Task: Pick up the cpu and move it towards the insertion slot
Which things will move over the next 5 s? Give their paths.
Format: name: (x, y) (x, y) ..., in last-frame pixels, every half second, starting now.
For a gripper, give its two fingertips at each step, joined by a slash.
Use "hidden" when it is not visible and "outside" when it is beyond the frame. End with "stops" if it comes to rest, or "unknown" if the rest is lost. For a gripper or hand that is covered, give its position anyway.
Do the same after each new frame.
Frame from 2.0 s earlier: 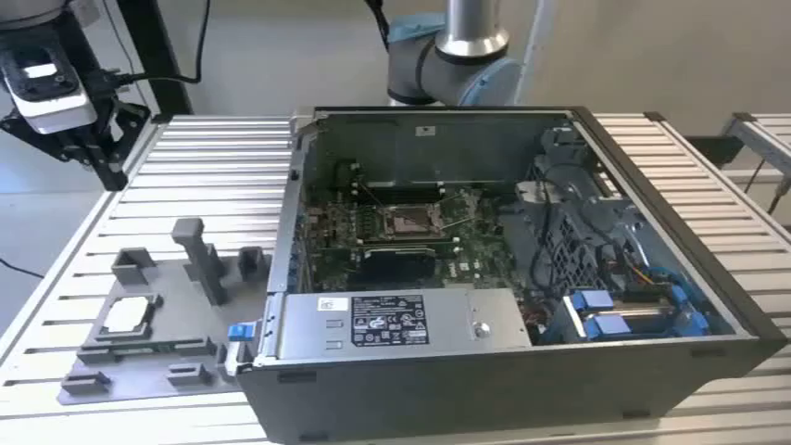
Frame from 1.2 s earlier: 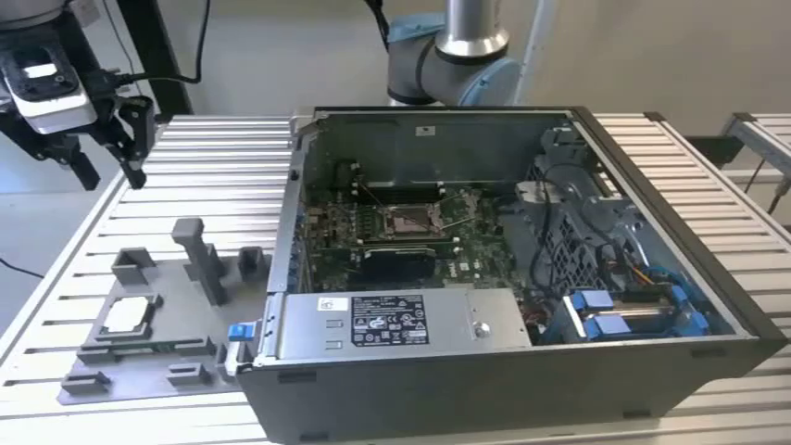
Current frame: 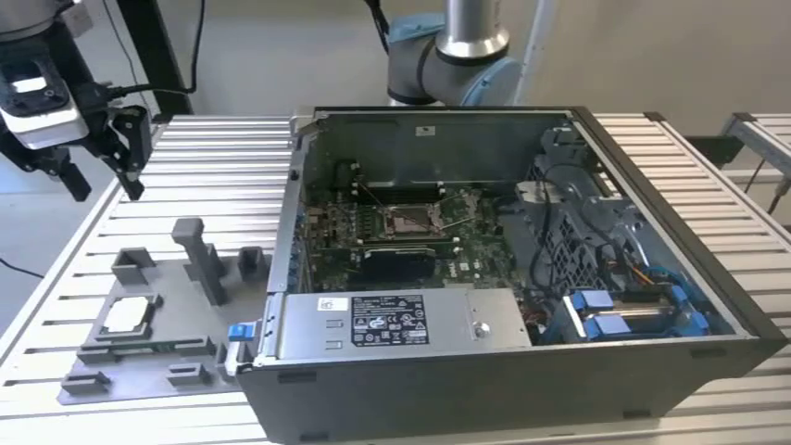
gripper: (111, 192)/(111, 192) (104, 203)/(104, 203) (98, 210)/(98, 210) (97, 215)/(97, 215) (97, 220)/(97, 220) (98, 225)/(98, 225) (100, 231)/(100, 231) (101, 237)/(101, 237) (103, 242)/(103, 242) (103, 251)/(103, 251) (104, 262)/(104, 262)

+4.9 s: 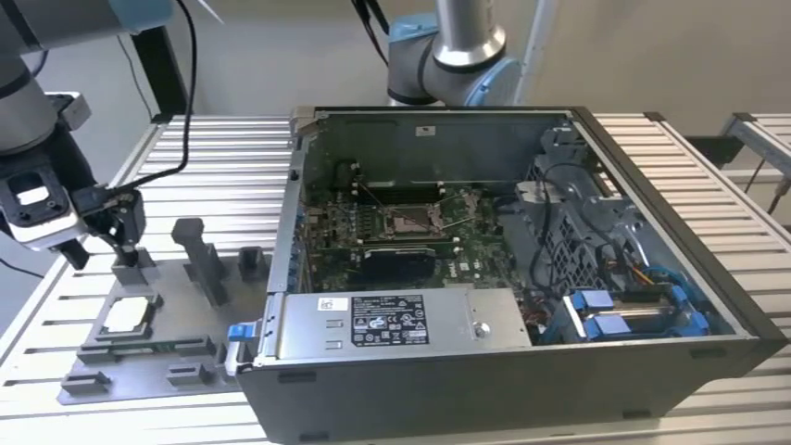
gripper: (104, 260)/(104, 260) (104, 269)/(104, 269) (105, 275)/(105, 275) (105, 280)/(105, 280) (107, 284)/(107, 284) (144, 280)/(65, 283) (146, 284)/(69, 288) (149, 289)/(72, 293) (150, 294)/(74, 298) (152, 297)/(76, 301) (153, 299)/(77, 304)

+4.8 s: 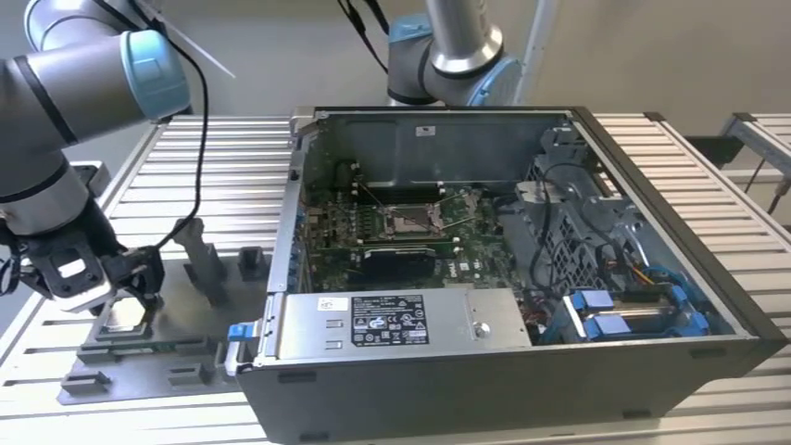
gripper: (152, 298)/(77, 303) (153, 299)/(78, 305) (153, 300)/(78, 306) (152, 301)/(77, 306) (152, 302)/(77, 307) (153, 302)/(78, 308) (153, 302)/(78, 308) (153, 302)/(78, 307) (153, 302)/(78, 308) (153, 304)/(78, 309) (120, 312)/(120, 312)

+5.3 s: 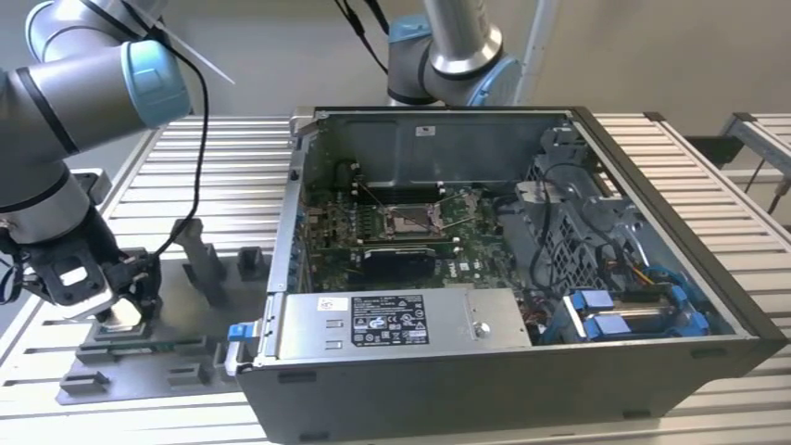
silver square CPU: (124, 314) (124, 314) (118, 308) (110, 298) (103, 290) (93, 279) (83, 266) (71, 252) (60, 238) (48, 224) (38, 211)
gripper: (120, 312)/(120, 312) (120, 312)/(120, 312) (117, 309)/(117, 309) (110, 298)/(110, 298) (103, 287)/(103, 287) (95, 275)/(95, 275) (86, 263)/(86, 263) (77, 249)/(77, 249) (67, 235)/(67, 235) (56, 219)/(56, 219) (46, 204)/(46, 204)

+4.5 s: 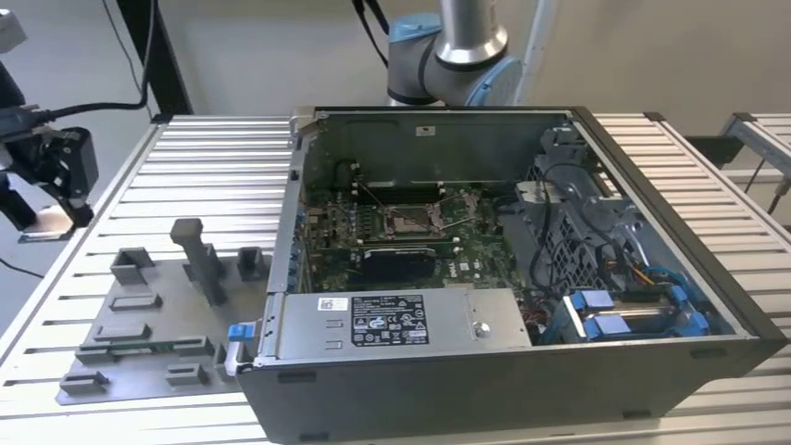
silver square CPU: (48, 224) (38, 211) (28, 198) (17, 185) (11, 177) (12, 176) (28, 176) (40, 176) (55, 176) (71, 175) (84, 174)
gripper: (56, 219)/(56, 219) (46, 204)/(46, 204) (33, 186)/(33, 186) (27, 177)/(27, 177) (25, 173)/(25, 173) (27, 172)/(27, 172) (41, 173)/(41, 173) (55, 173)/(55, 173) (69, 173)/(69, 173) (85, 173)/(85, 173) (99, 173)/(99, 173)

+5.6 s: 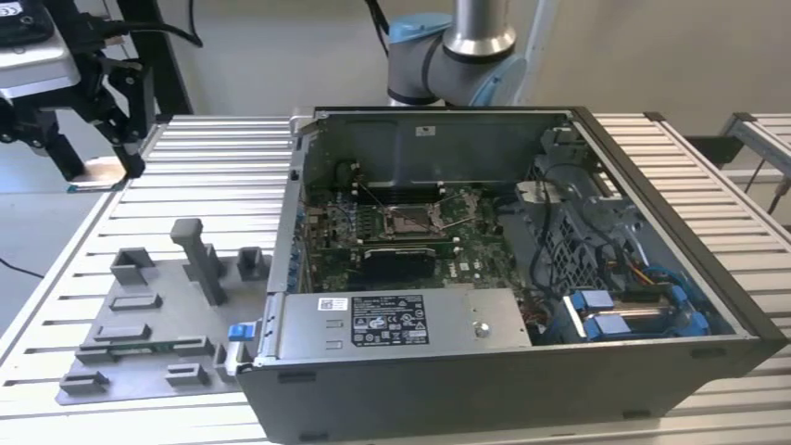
silver square CPU: (100, 174) (115, 174) (130, 173) (149, 173) (170, 172) (189, 171) (208, 171) (224, 170) (241, 170) (257, 170) (274, 169)
gripper: (114, 173)/(114, 173) (126, 173)/(126, 173) (143, 173)/(143, 173) (164, 174)/(164, 174) (184, 174)/(184, 174) (203, 174)/(203, 174) (221, 174)/(221, 174) (238, 174)/(238, 174) (254, 174)/(254, 174) (270, 174)/(270, 174) (285, 174)/(285, 174)

